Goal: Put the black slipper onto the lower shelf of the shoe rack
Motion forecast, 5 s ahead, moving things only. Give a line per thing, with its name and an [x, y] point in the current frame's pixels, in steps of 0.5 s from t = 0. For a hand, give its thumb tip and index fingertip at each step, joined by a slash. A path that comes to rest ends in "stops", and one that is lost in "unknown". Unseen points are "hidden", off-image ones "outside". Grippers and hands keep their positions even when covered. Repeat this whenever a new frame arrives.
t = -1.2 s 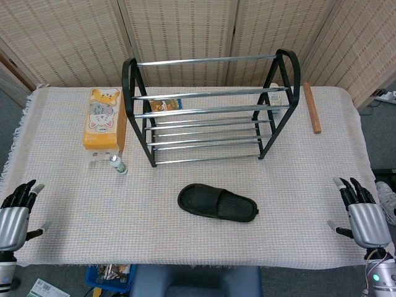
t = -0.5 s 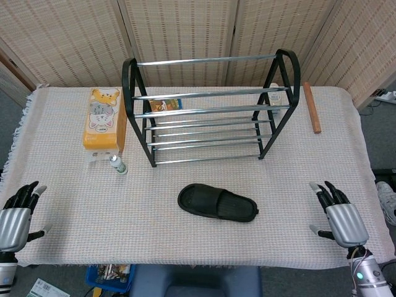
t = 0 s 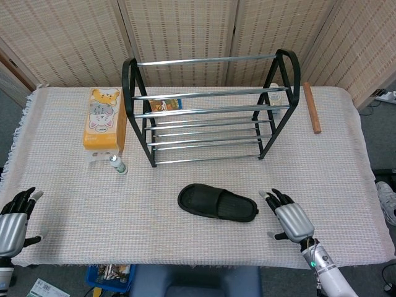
black slipper: [217, 203] [217, 203] [217, 203] [218, 194] [228, 172] [223, 157] [212, 151] [205, 149] [203, 152] [198, 152] [189, 153]
left robot hand: [47, 232]/[43, 192] [43, 235]/[38, 195] [41, 235]/[37, 195] [43, 234]/[39, 195] [47, 234]/[43, 194] [50, 235]/[48, 193] [45, 237]/[42, 196] [43, 239]/[41, 197] [46, 238]/[44, 197] [46, 239]/[44, 198] [42, 241]/[40, 199]
right robot hand: [268, 233]/[259, 192] [243, 226]/[234, 187] [236, 223]/[225, 184] [234, 214]/[229, 180] [242, 194]/[246, 162] [235, 179]/[240, 148] [222, 172]/[226, 140] [218, 172]/[220, 139] [220, 179]/[220, 143] [214, 187]/[213, 147] [204, 191]/[200, 151]

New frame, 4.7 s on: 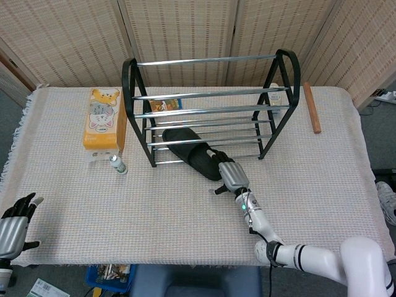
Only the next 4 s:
black slipper: [192, 153] [186, 153] [186, 153] [185, 153] [182, 149] [179, 146] stops
left robot hand: [45, 239]/[43, 198] [40, 241]/[38, 200] [41, 243]/[39, 201] [40, 244]/[37, 202] [37, 245]/[34, 204] [36, 247]/[32, 205] [41, 242]/[39, 200] [51, 232]/[49, 192] [56, 225]/[53, 186]
right robot hand: [209, 191]/[207, 151] [200, 192]/[195, 150] [212, 187]/[206, 150] [205, 183]/[195, 146] [194, 181]/[183, 144] [189, 178]/[178, 141] [203, 185]/[192, 146] [252, 202]/[245, 159] [296, 213]/[299, 168]

